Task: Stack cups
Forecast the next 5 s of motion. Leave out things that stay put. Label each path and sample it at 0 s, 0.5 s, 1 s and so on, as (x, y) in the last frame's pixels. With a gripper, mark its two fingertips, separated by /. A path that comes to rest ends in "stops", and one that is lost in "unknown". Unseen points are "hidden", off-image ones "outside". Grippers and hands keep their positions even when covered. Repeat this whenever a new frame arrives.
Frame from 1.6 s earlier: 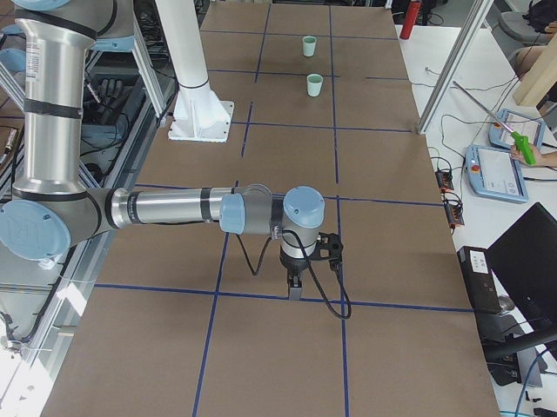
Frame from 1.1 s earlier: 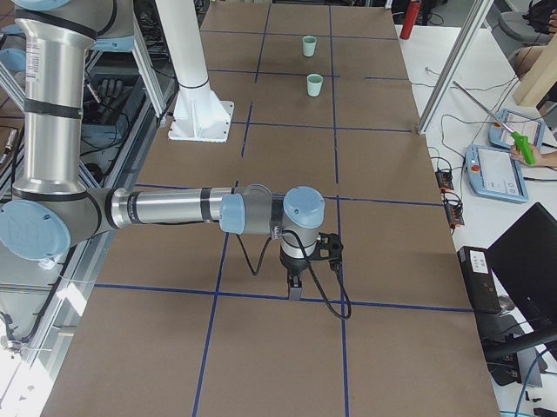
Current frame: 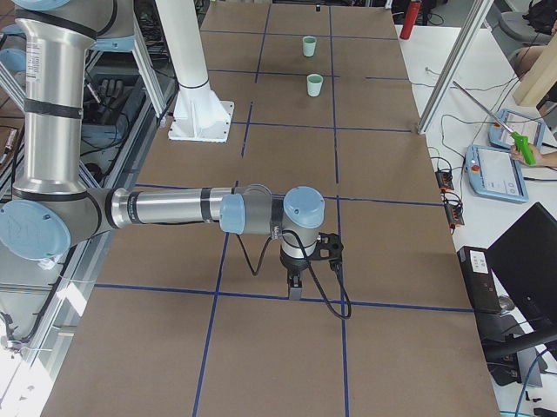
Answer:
pale green cup: (309, 46) (309, 46) (309, 46) (309, 46) (309, 45) (309, 44) (308, 41) (317, 32) (325, 31) (323, 46) (321, 61)
right gripper: (318, 11)/(318, 8) (315, 22)/(315, 19) (313, 34)/(313, 29) (311, 39)/(311, 35) (310, 41)/(310, 38) (310, 40)/(310, 38) (309, 36)/(309, 34) (318, 27)/(318, 25) (325, 26)/(325, 25) (323, 41)/(323, 39) (320, 56)/(320, 54)

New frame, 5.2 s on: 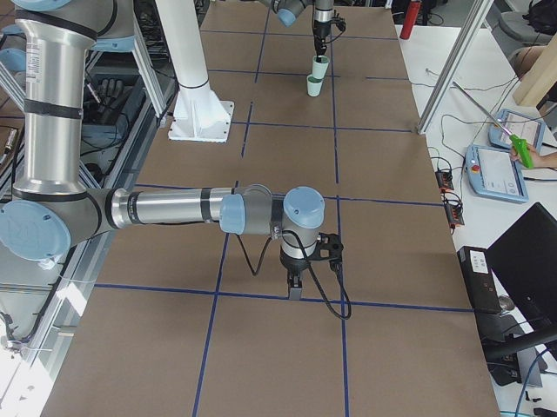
pale green cup: (320, 67) (319, 72) (317, 77) (315, 82) stops

